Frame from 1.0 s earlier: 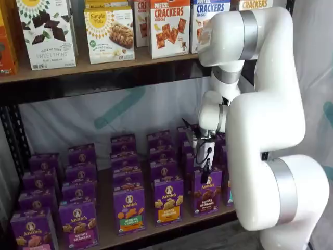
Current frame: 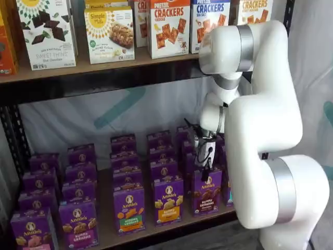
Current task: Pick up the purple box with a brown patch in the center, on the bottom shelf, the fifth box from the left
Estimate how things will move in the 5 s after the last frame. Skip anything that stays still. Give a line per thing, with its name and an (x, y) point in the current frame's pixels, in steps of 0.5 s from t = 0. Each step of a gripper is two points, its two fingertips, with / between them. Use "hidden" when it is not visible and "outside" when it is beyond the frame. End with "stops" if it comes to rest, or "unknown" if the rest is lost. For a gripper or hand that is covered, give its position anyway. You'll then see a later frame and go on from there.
purple chocolate Bunny Grahams box: (207, 192) (207, 192) (207, 192) (207, 192) (207, 192) (207, 192) (206, 193) (206, 194) (207, 196) (210, 200) (211, 202)
robot gripper: (204, 181)/(201, 168) (206, 183)/(202, 170) (205, 187)/(202, 175) (204, 188)/(201, 178) (204, 189)/(202, 180) (204, 189)/(202, 182) (204, 189)/(201, 183) (204, 190)/(202, 184) (205, 191)/(202, 185) (208, 194)/(205, 188) (210, 195)/(207, 189)

